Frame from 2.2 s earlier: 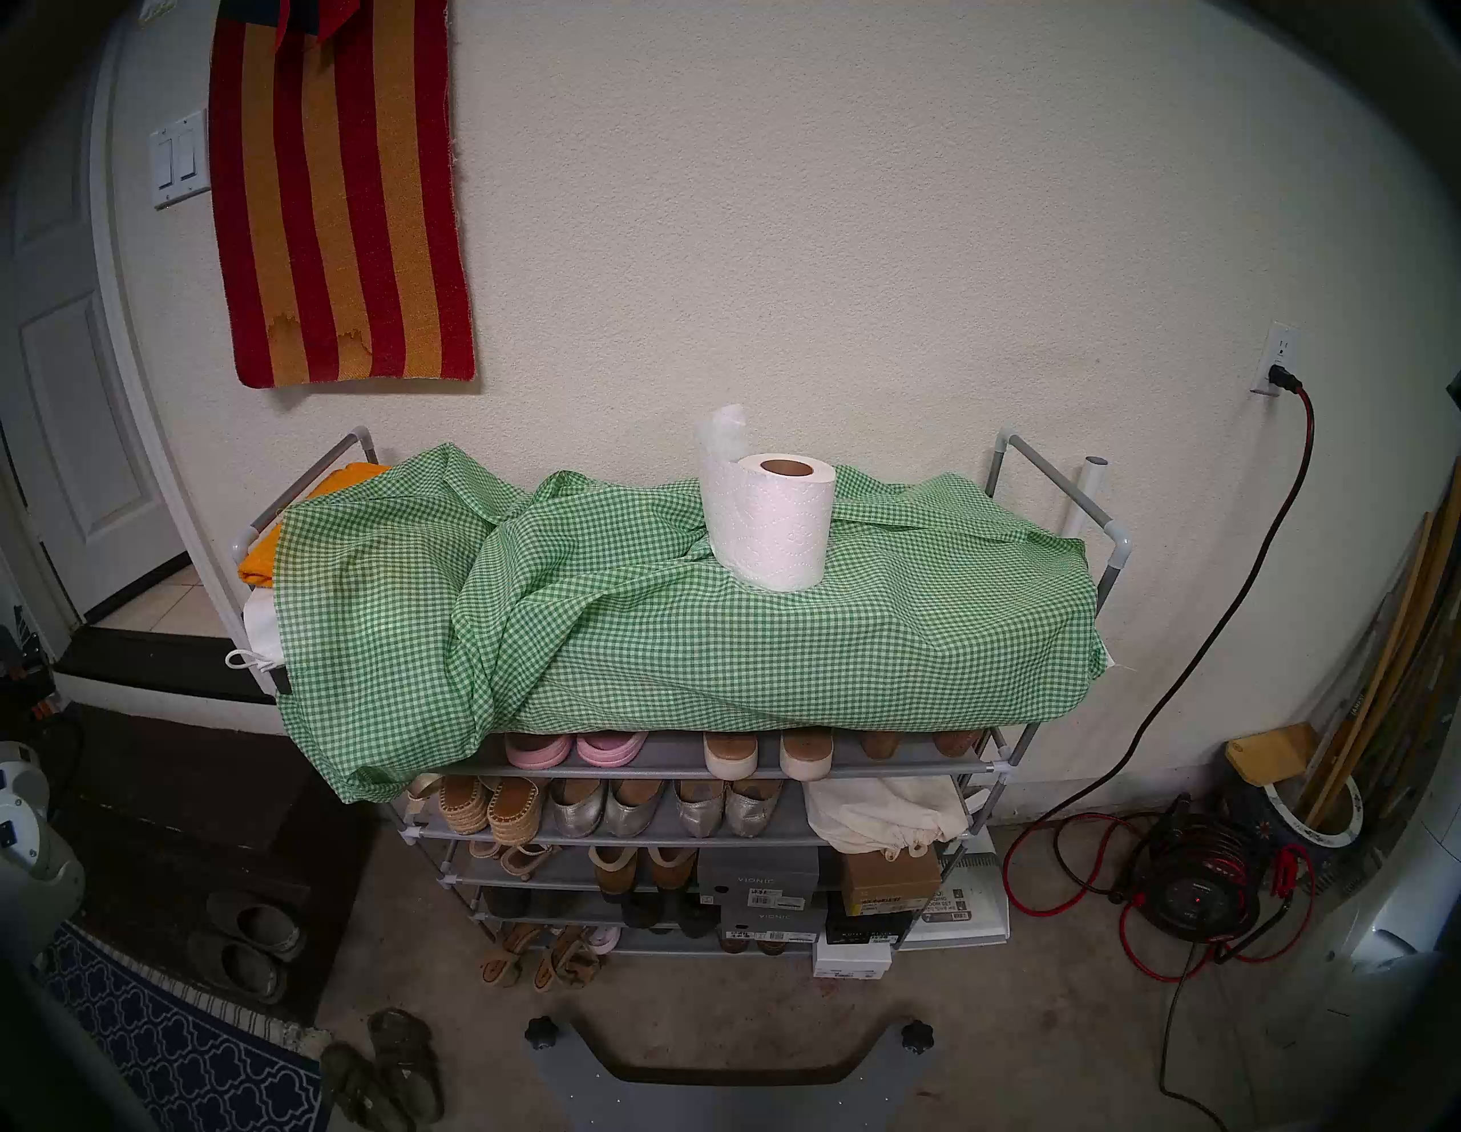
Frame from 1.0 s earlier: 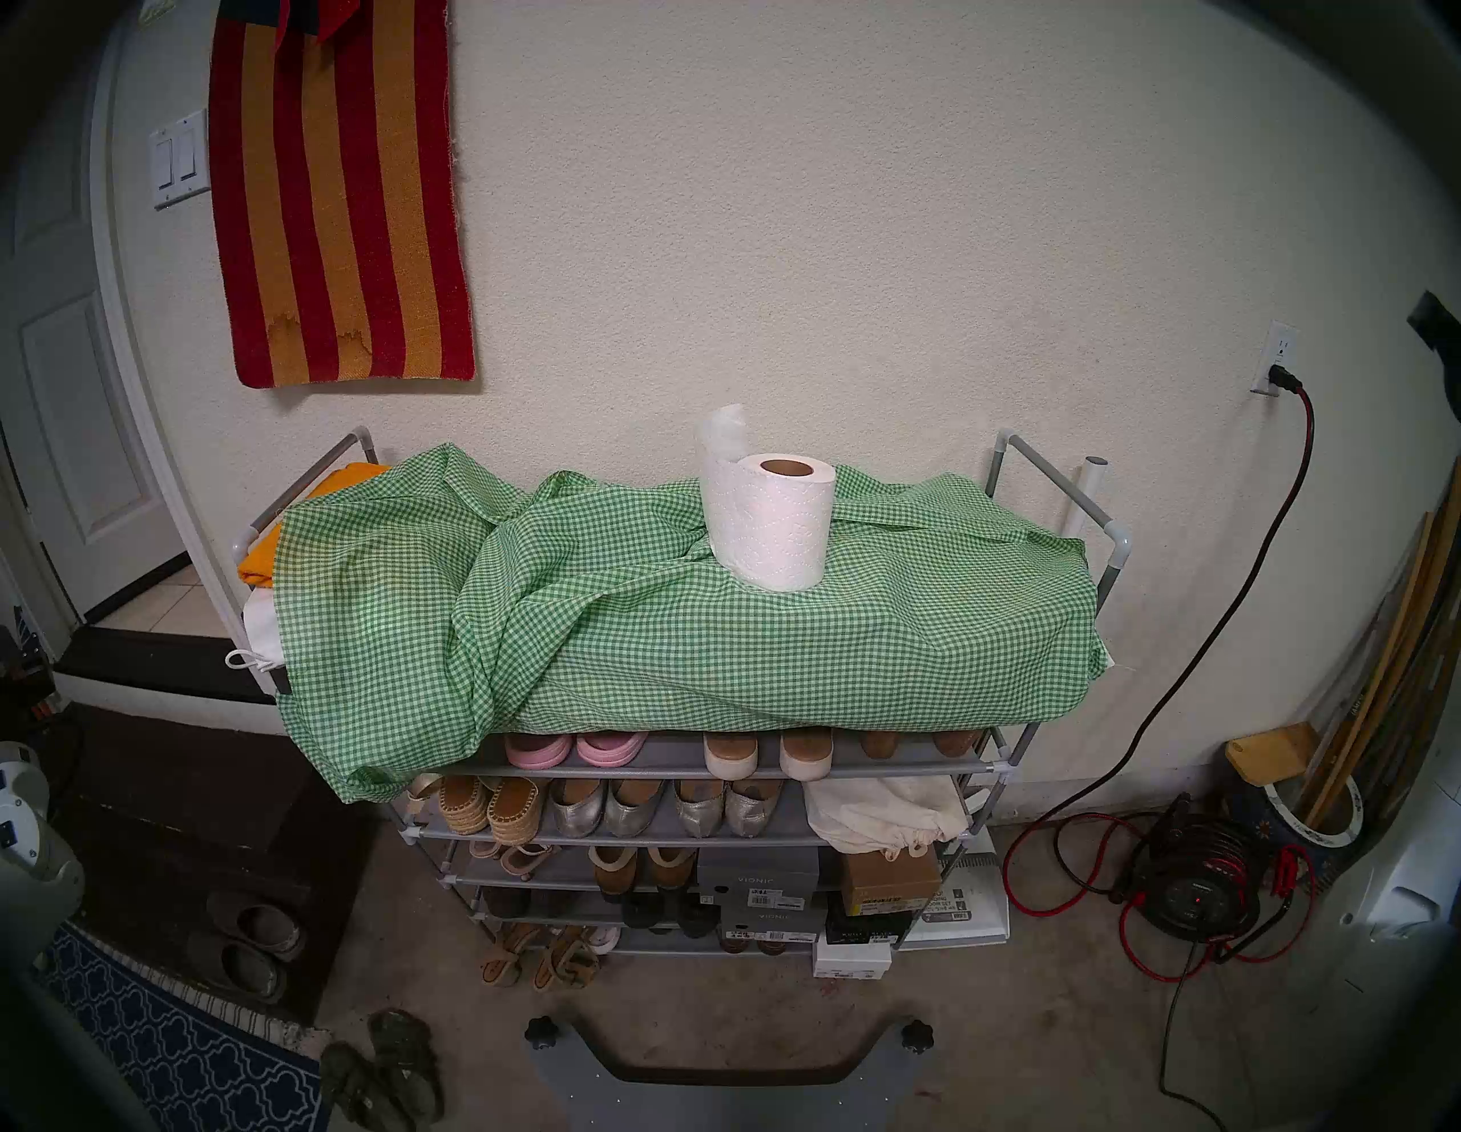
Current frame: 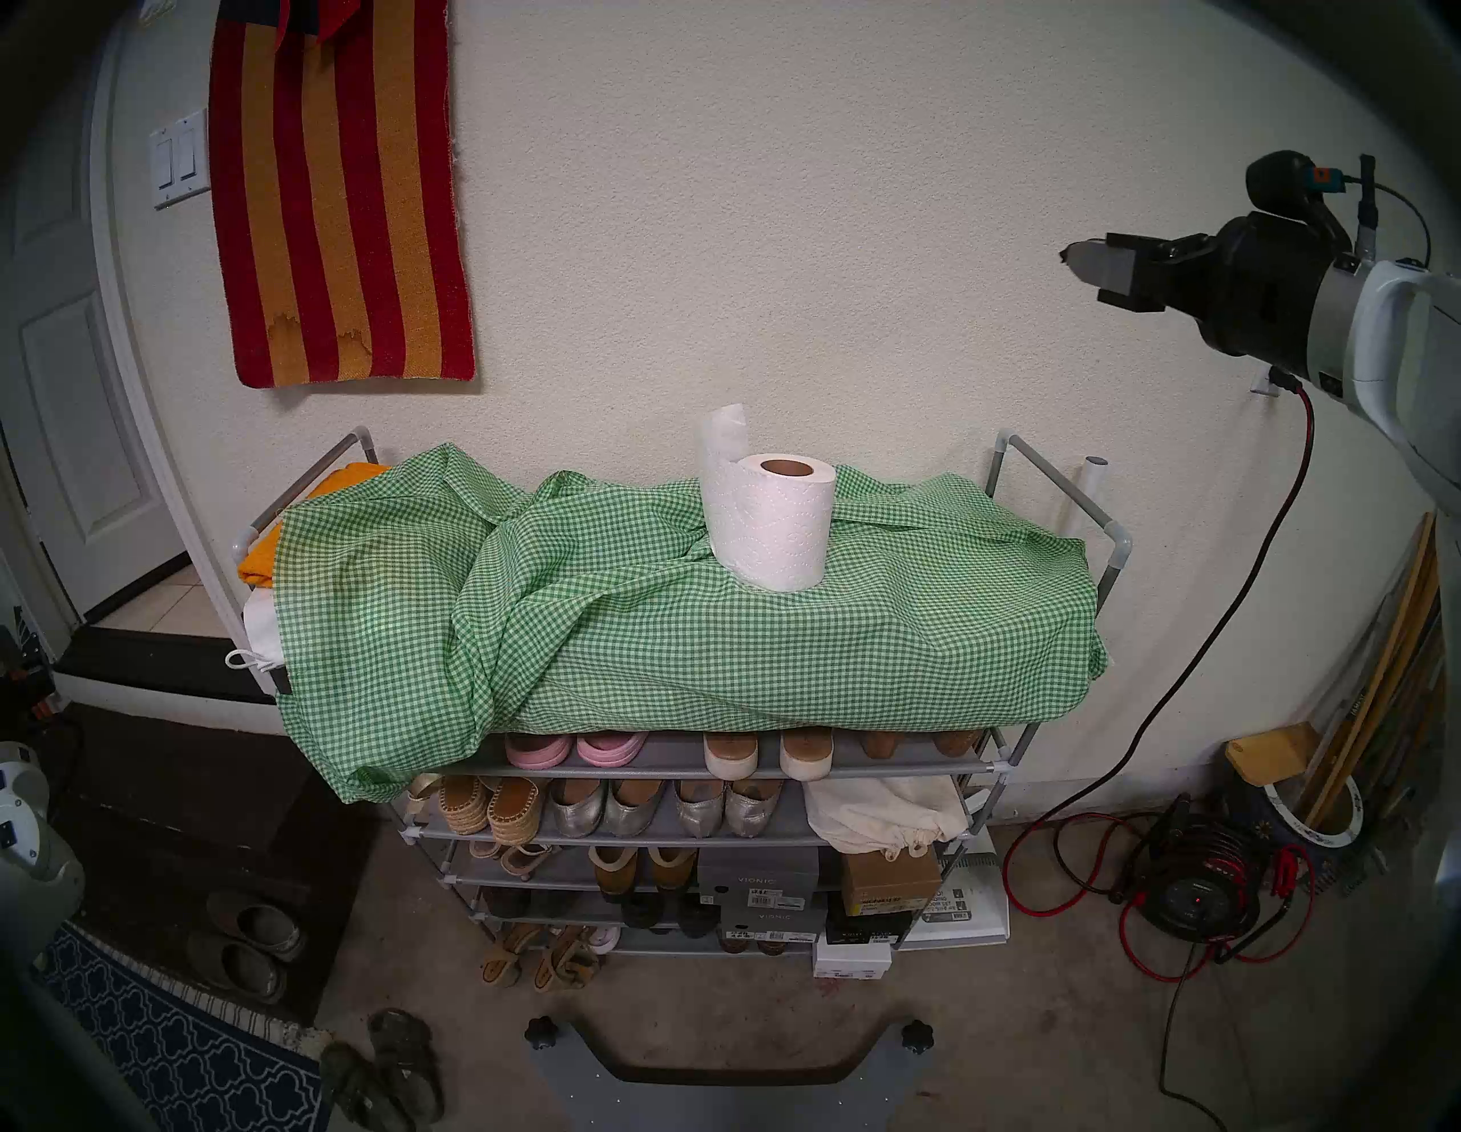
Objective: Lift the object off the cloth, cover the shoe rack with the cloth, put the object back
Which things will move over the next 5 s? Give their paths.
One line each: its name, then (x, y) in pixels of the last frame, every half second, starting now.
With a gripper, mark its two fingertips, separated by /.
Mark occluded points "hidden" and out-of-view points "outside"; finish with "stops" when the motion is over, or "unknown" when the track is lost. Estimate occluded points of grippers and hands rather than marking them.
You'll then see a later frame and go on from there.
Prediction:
right gripper: (1059, 256)/(1100, 240) (977, 314)/(1036, 284) (915, 390)/(989, 333) (902, 363)/(972, 306) (864, 340)/(933, 291) (805, 326)/(872, 280) (766, 319)/(814, 283) (734, 324)/(763, 299) (716, 315)/(737, 296) (724, 314)/(743, 296) (744, 327)/(761, 311)

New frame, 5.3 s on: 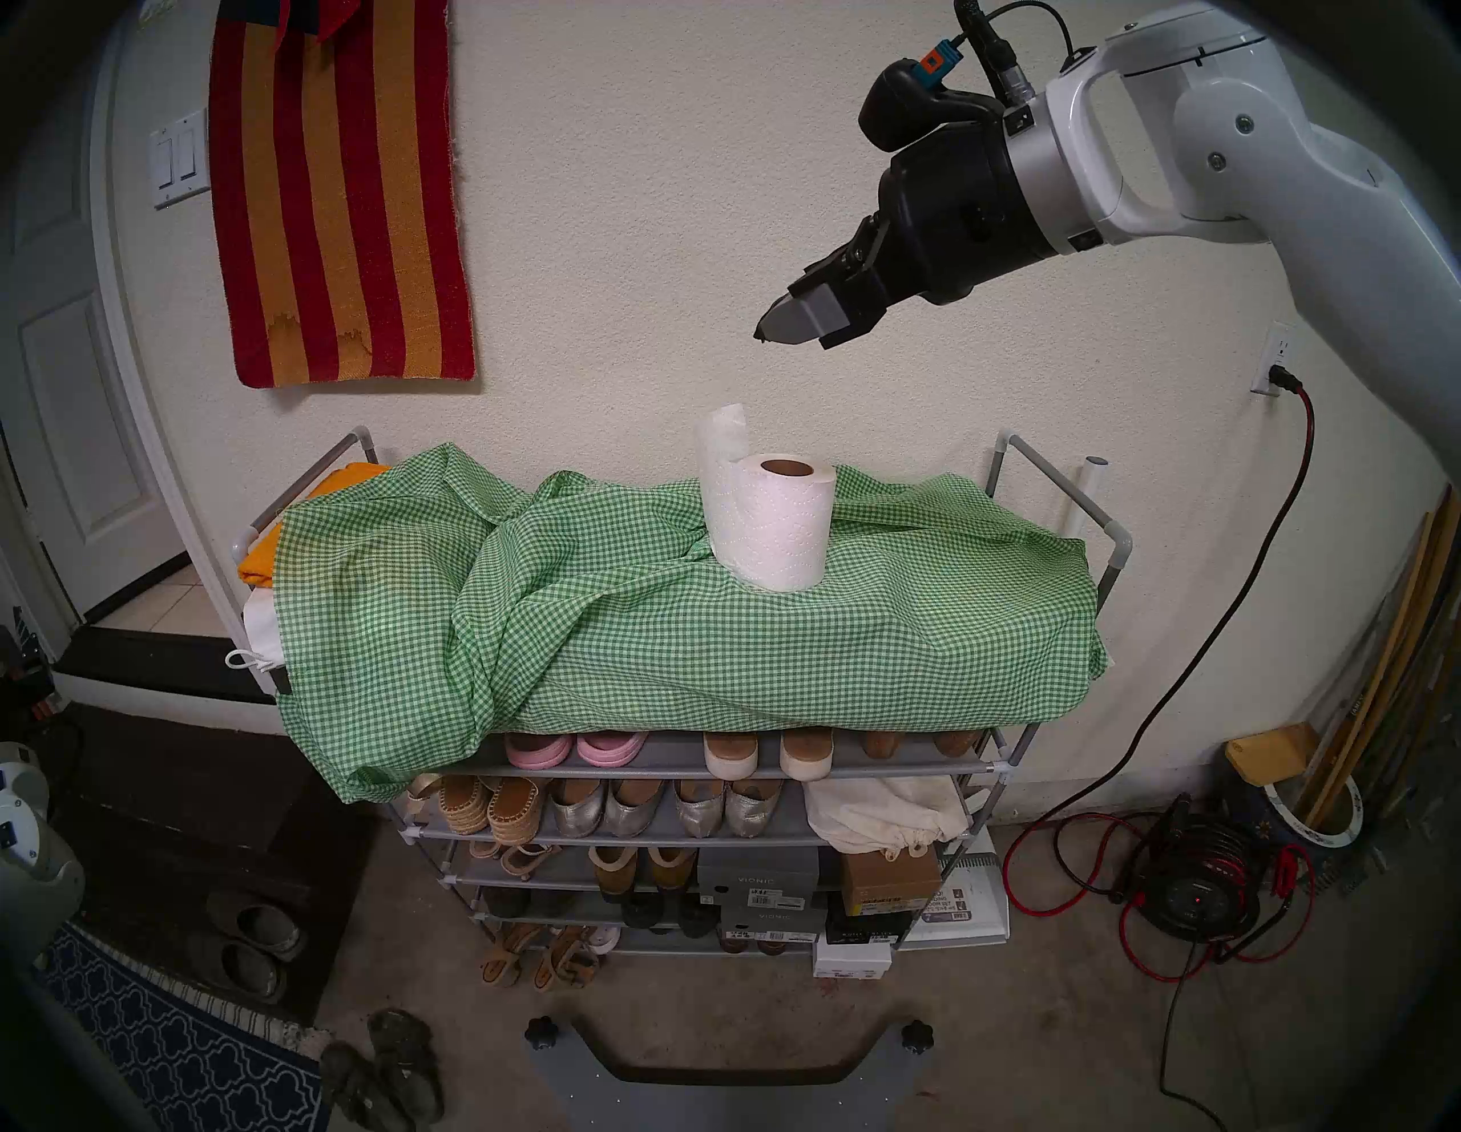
right gripper: (756, 336)/(772, 320) (783, 379)/(796, 364) (810, 422)/(819, 409) (820, 460)/(828, 448) (846, 465)/(853, 455) (856, 449)/(862, 441) (849, 434)/(854, 427) (819, 443)/(819, 434) (811, 466)/(810, 456) (807, 473)/(804, 464) (801, 471)/(801, 462)

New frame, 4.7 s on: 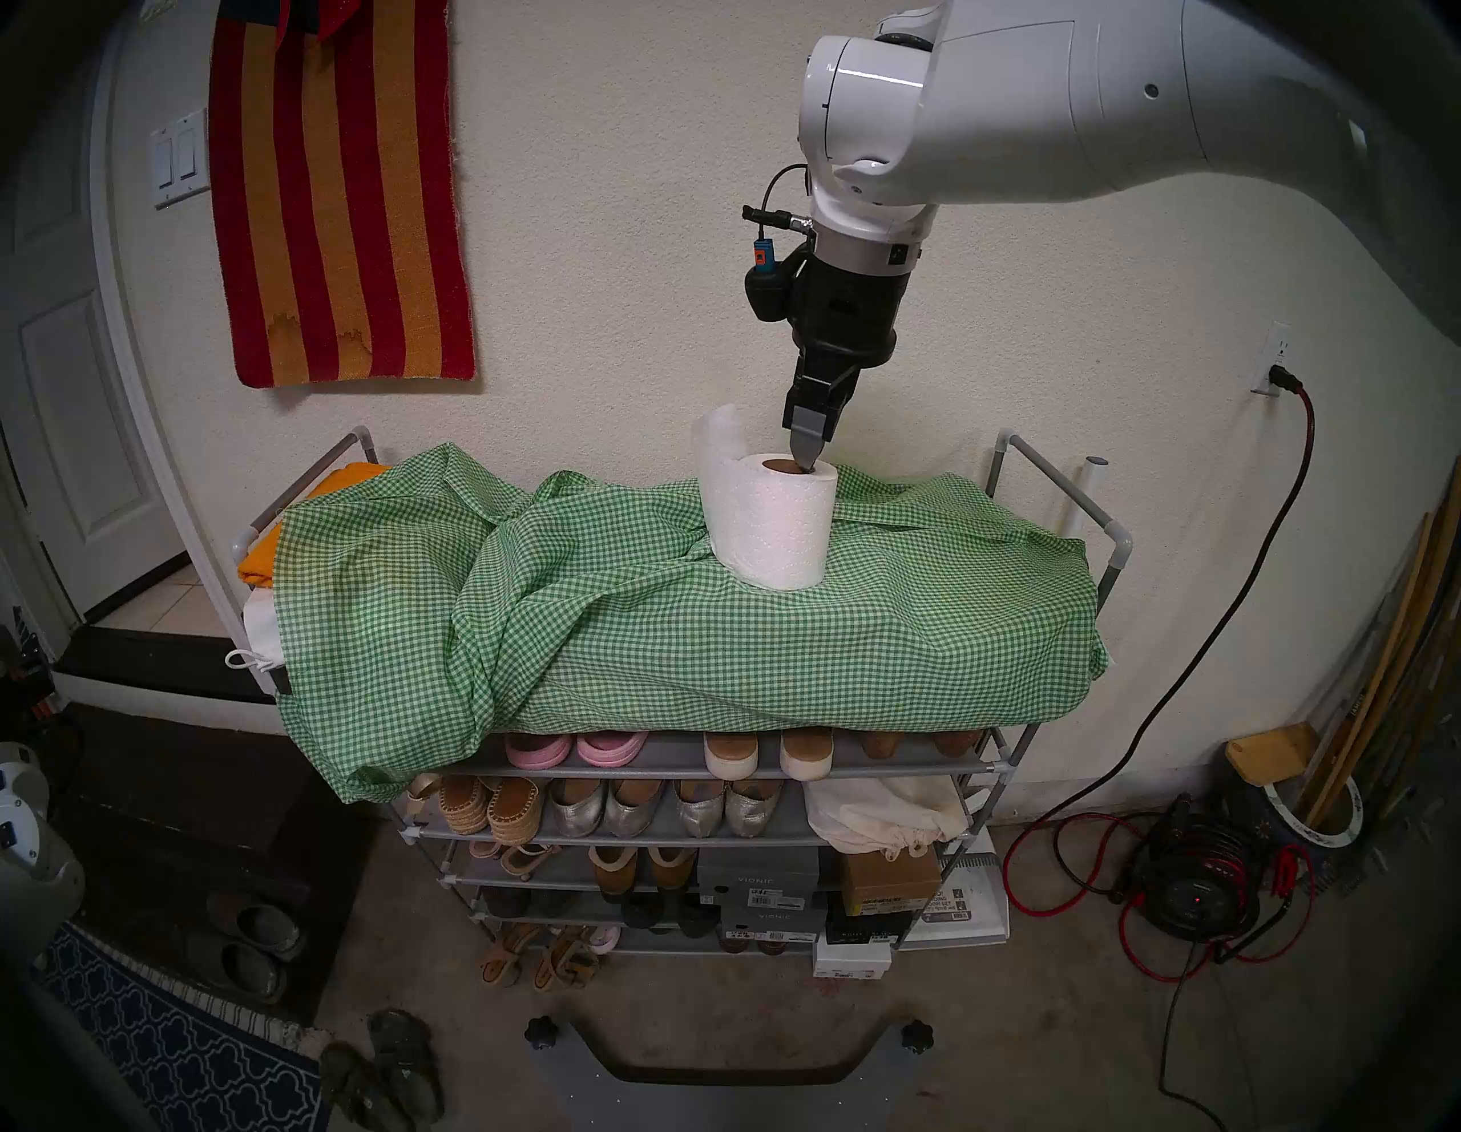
white toilet paper roll: (772, 516) (772, 516) (772, 514) (774, 515) (782, 512) (793, 505) (804, 498) (830, 469) (900, 434) (1014, 418) (1141, 402)
right gripper: (806, 472)/(804, 463) (798, 471)/(799, 462) (789, 474)/(793, 464) (787, 496)/(791, 483) (796, 503)/(802, 488) (811, 494)/(819, 476) (825, 485)/(836, 464) (854, 445)/(866, 428) (926, 388)/(941, 375) (1042, 352)/(1058, 342) (1166, 343)/(1182, 335)

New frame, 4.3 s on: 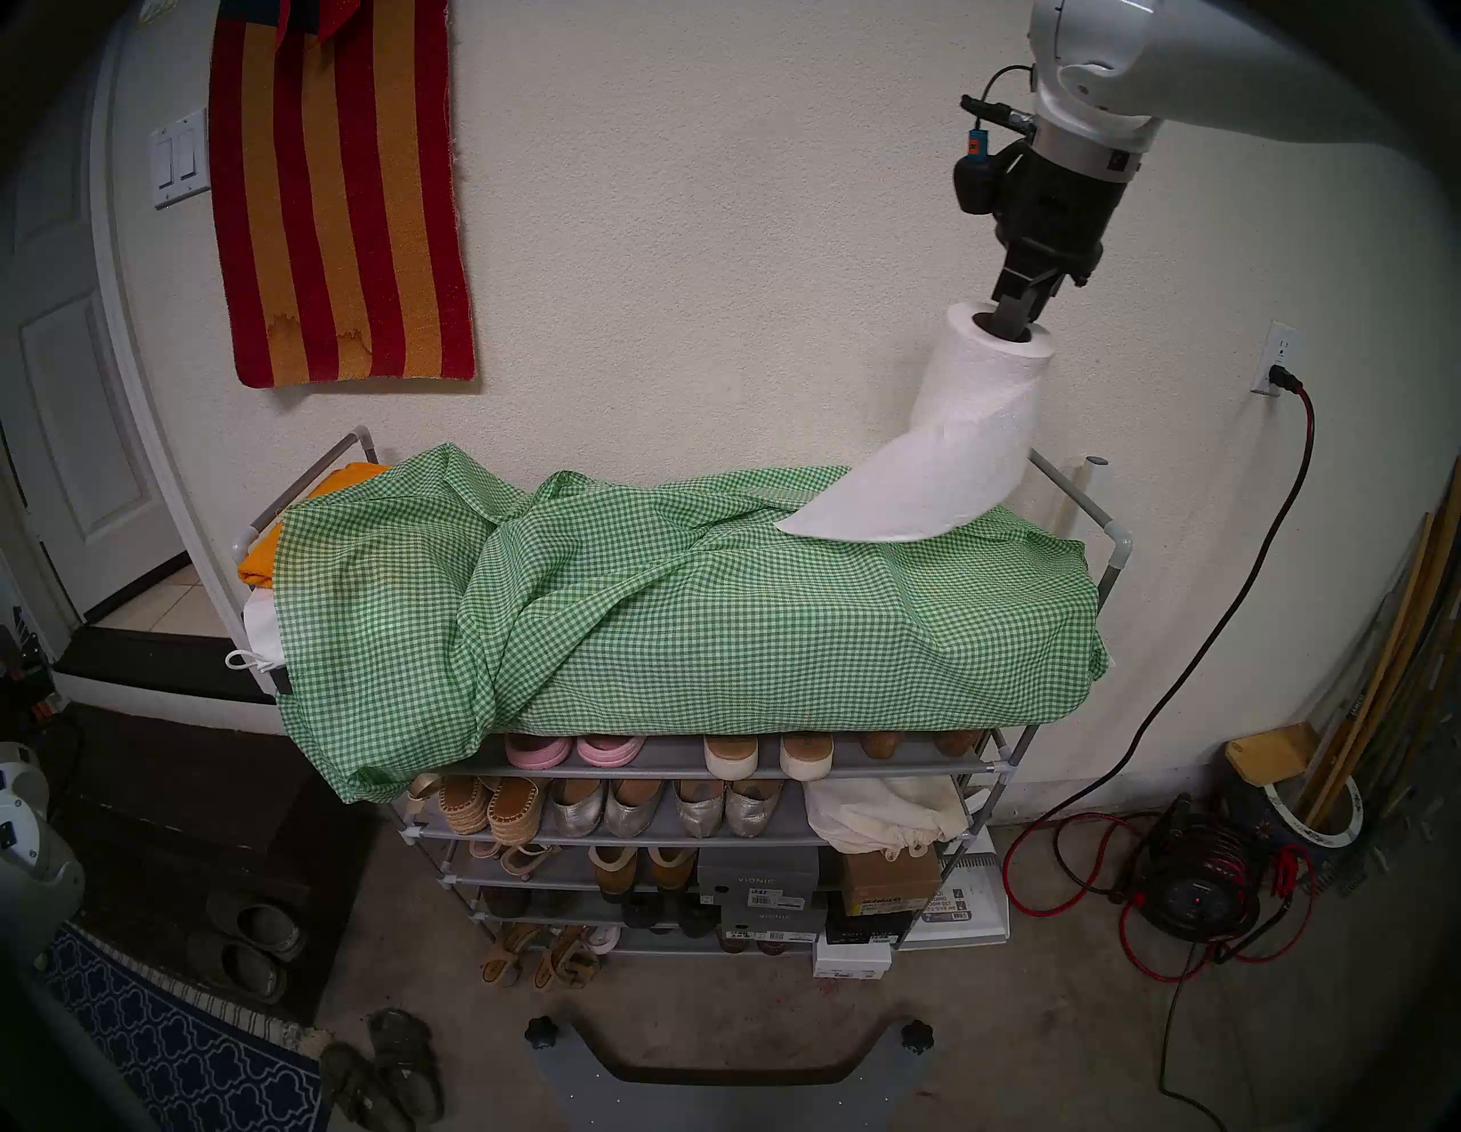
white toilet paper roll: (963, 424) (1090, 409) (1217, 393) (1342, 435) (1410, 503) (1426, 560) (1427, 581) stops
right gripper: (993, 356)/(1009, 345) (1116, 347)/(1132, 338) (1240, 338)/(1256, 331) (1359, 398)/(1373, 393) (1434, 460)/(1447, 454) outside outside outside outside outside outside
left gripper: (18, 607)/(0, 625) (18, 607)/(0, 625) (18, 607)/(0, 625) (18, 607)/(0, 625) (18, 607)/(0, 625) (18, 607)/(0, 625) (18, 607)/(0, 625) outside outside (58, 138)/(13, 153) (90, 118)/(35, 135)

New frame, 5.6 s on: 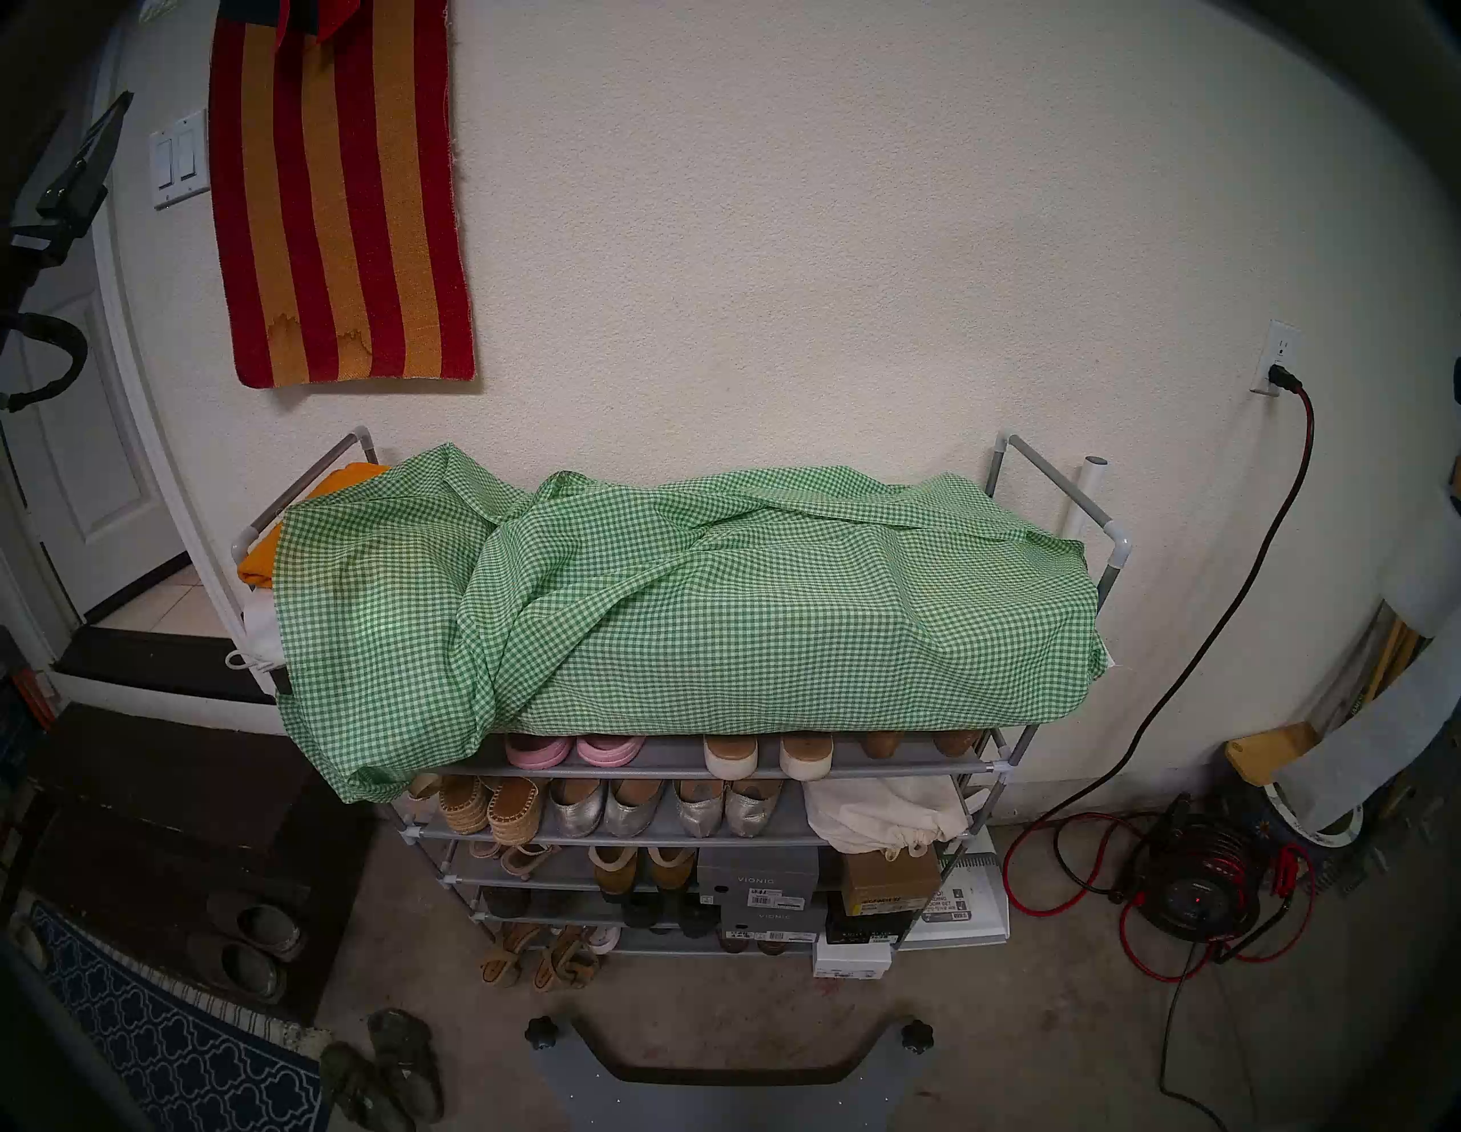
left gripper: (128, 94)/(62, 114) (198, 187)/(130, 174) (289, 306)/(224, 258) (329, 394)/(271, 327) (335, 435)/(284, 362) (363, 454)/(313, 383) (385, 477)/(337, 404) (404, 504)/(355, 435) (413, 512)/(364, 442) (422, 520)/(372, 450) (419, 536)/(371, 464)

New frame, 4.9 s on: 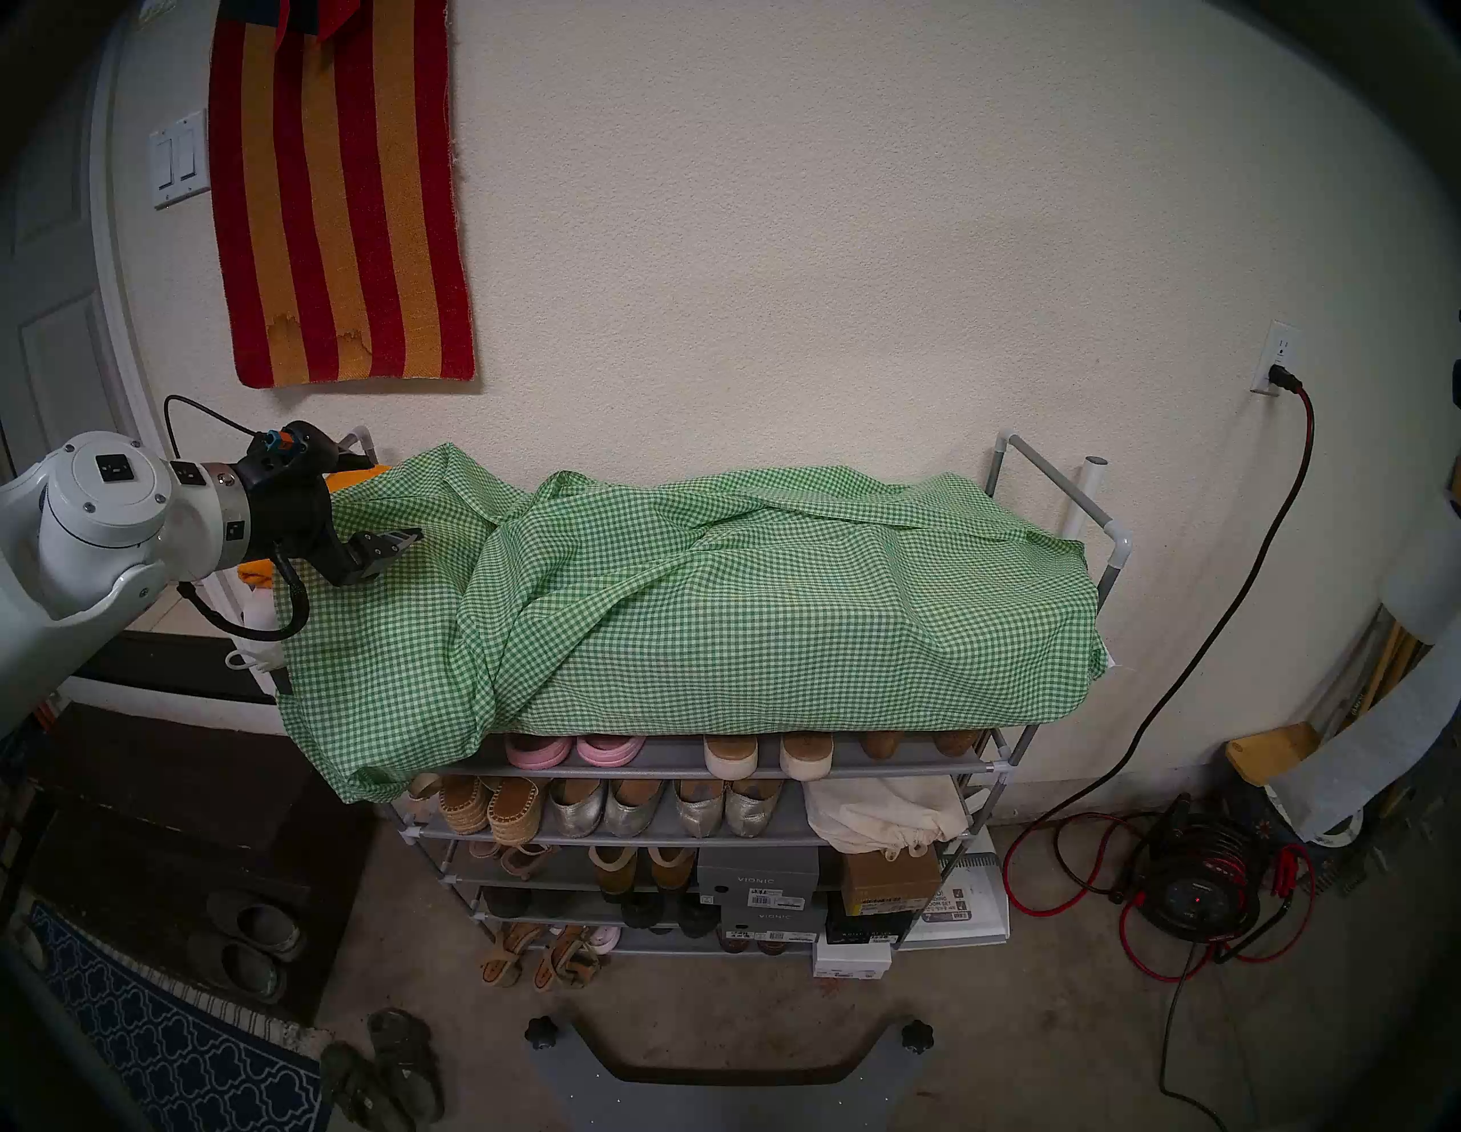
green checkered cloth: (662, 612) (662, 612) (662, 612) (662, 612) (666, 612) (673, 612) (682, 616) (692, 623) (701, 629) (691, 650) (664, 680)
left gripper: (422, 534)/(374, 461) (404, 546)/(356, 475) (381, 529)/(361, 498) (374, 524)/(364, 511) (401, 508)/(396, 501) (442, 495)/(436, 487) (453, 553)/(447, 543) (443, 656)/(437, 646) (433, 760)/(428, 749) (409, 875)/(406, 862) (365, 993)/(361, 981)

